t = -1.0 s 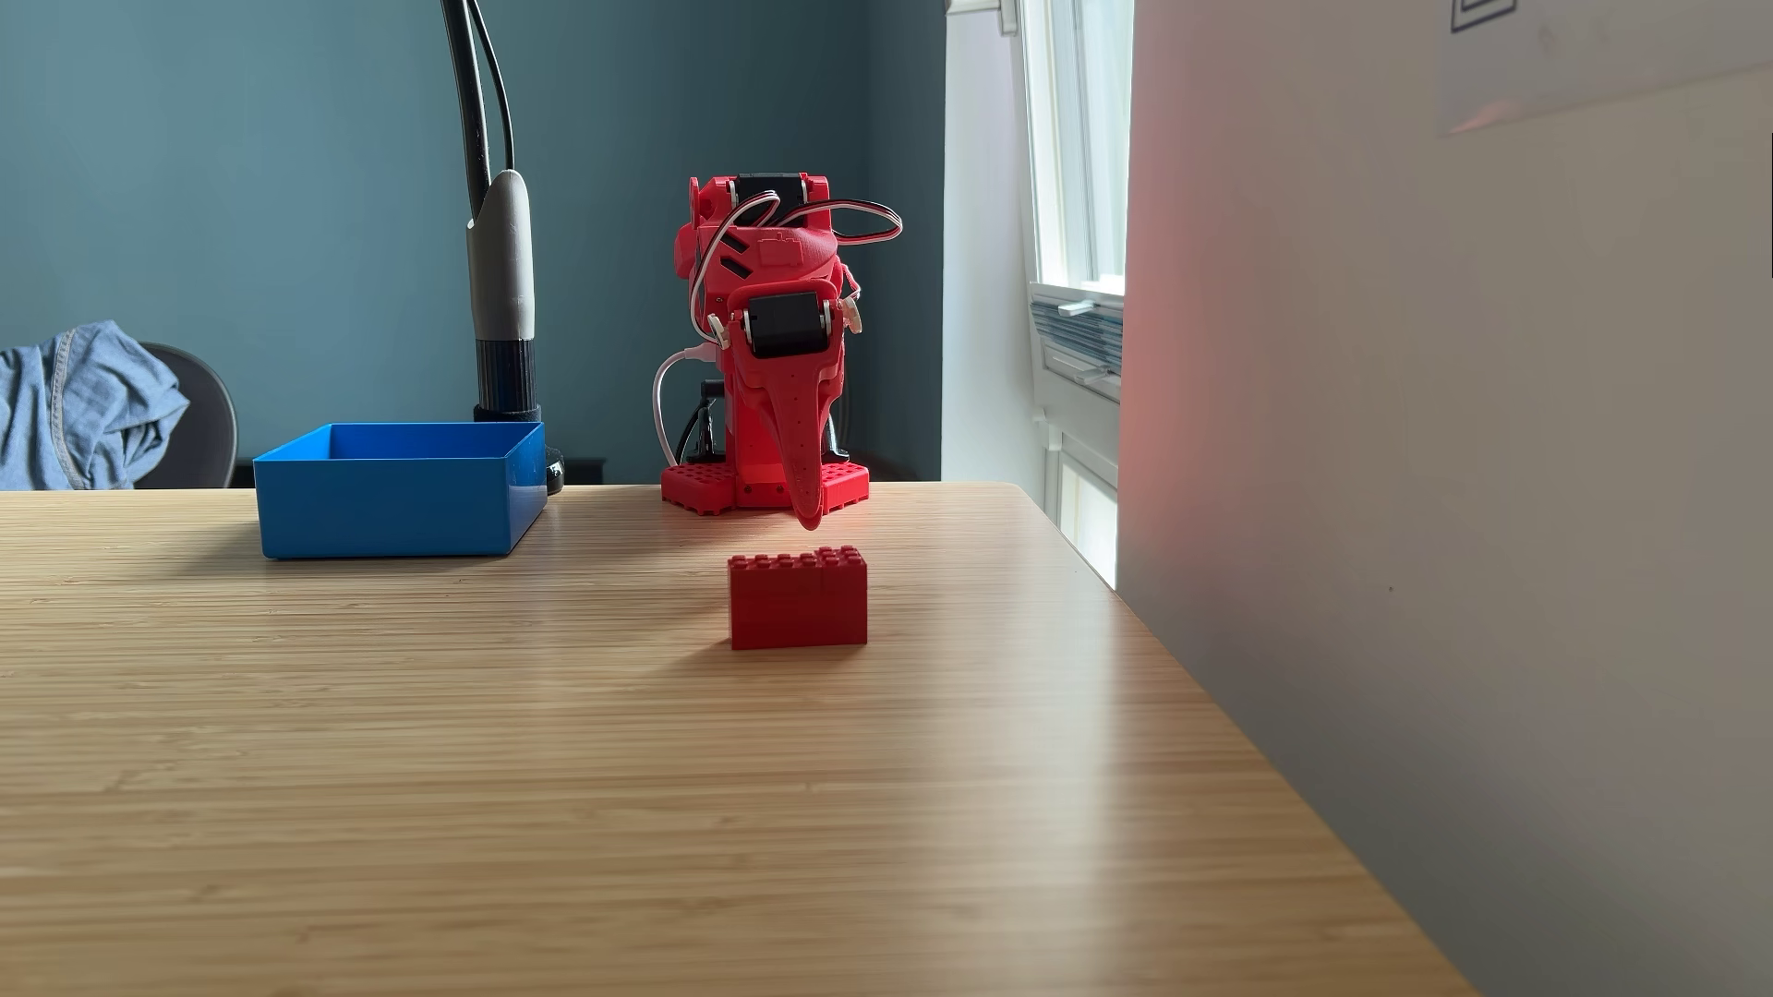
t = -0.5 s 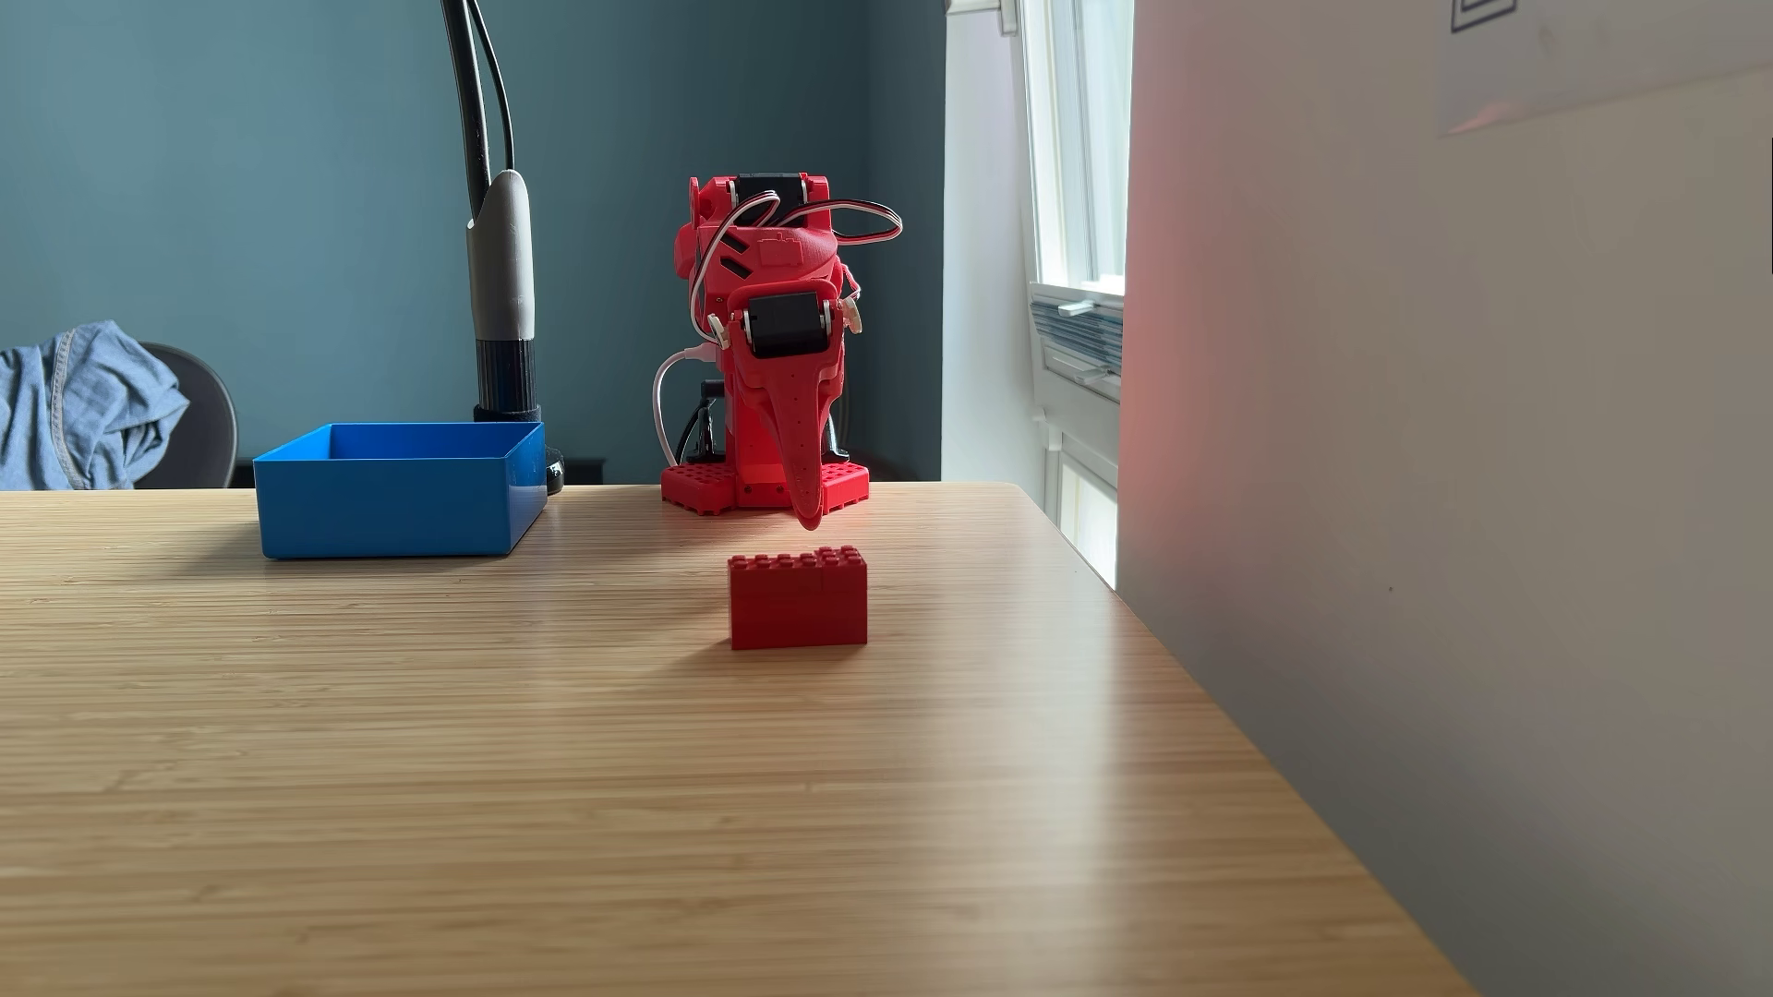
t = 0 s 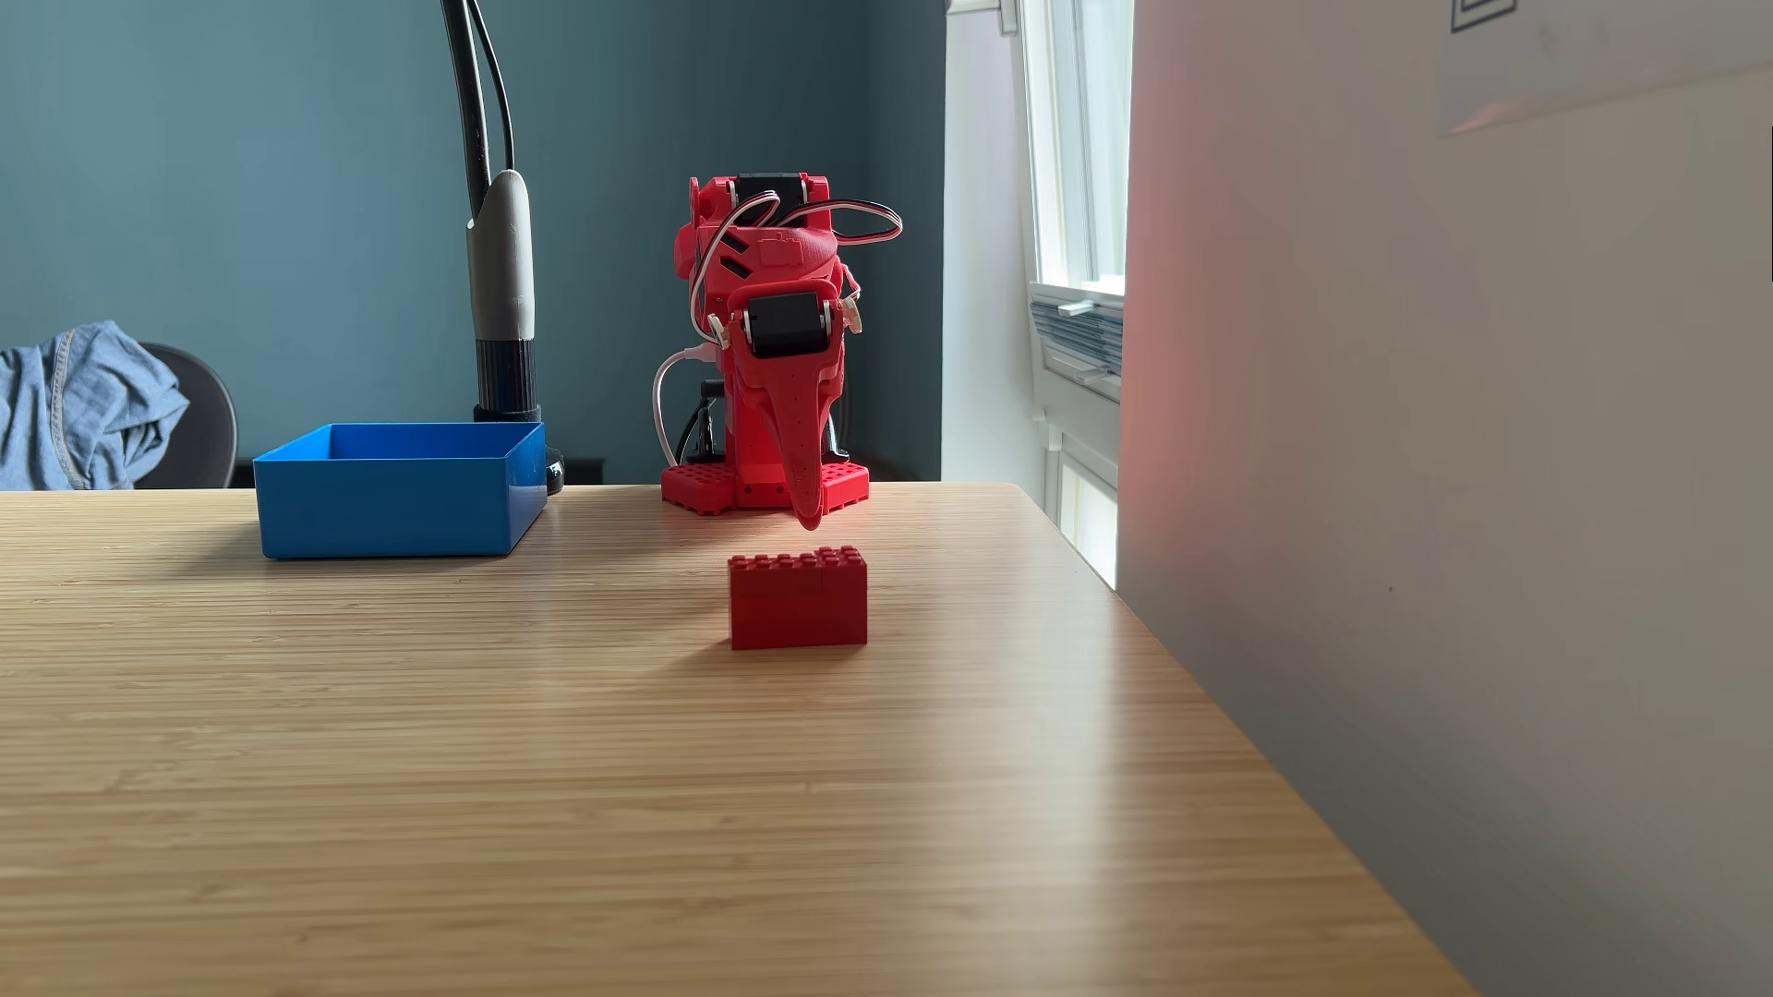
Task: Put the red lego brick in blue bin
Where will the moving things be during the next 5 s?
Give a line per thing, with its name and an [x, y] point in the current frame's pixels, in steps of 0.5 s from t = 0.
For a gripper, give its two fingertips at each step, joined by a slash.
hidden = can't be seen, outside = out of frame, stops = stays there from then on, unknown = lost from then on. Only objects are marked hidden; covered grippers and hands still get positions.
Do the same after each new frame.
gripper: [812, 535]/[812, 535] [812, 535]/[812, 535] [812, 535]/[812, 535] [812, 535]/[812, 535] [812, 534]/[812, 534] [814, 467]/[813, 464] [817, 437]/[806, 423] [779, 486]/[758, 484] [781, 586]/[767, 612] [804, 622]/[798, 641] [798, 610]/[794, 618]

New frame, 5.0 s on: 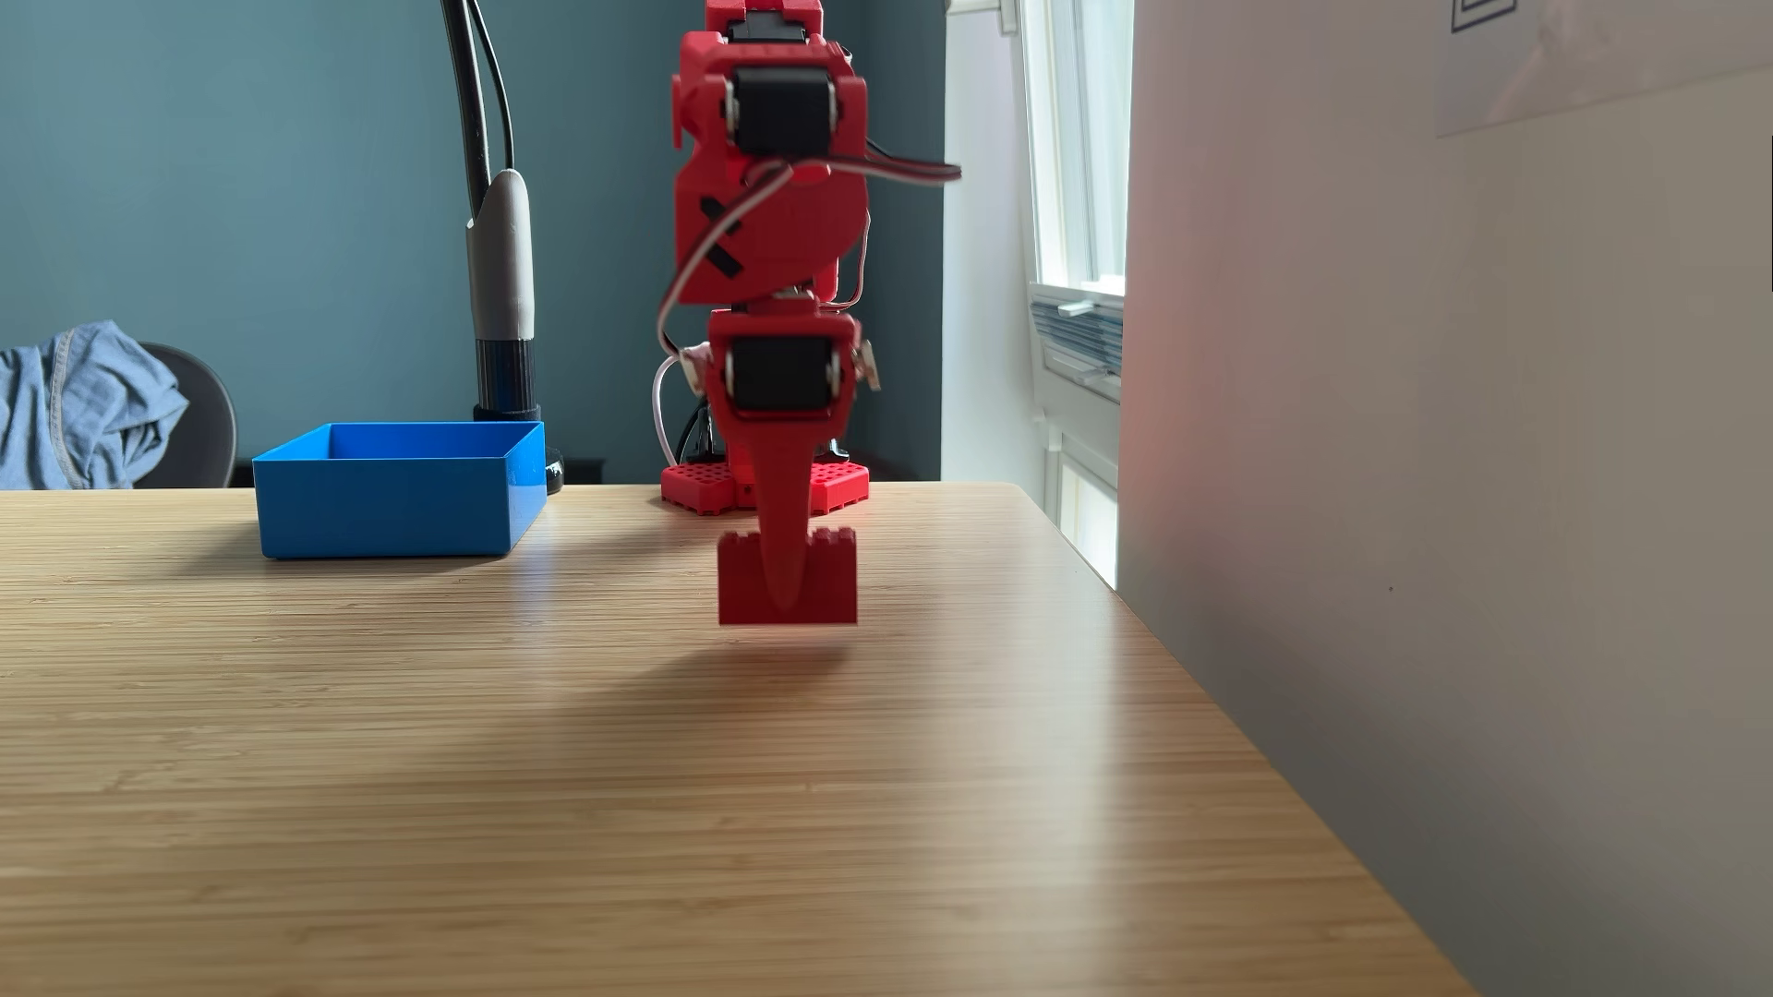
red lego brick: [787, 576] [697, 463] [516, 371] [424, 339] [439, 361] [451, 388] [445, 433] [453, 460] [460, 465] [457, 490] [457, 490]
gripper: [798, 610]/[794, 618] [723, 499]/[713, 508] [517, 413]/[499, 419] [428, 346]/[407, 349] [454, 336]/[437, 340] [472, 417]/[456, 422] [454, 457]/[438, 461] [468, 473]/[452, 478] [473, 485]/[457, 490] [474, 486]/[442, 497] [467, 366]/[443, 372]

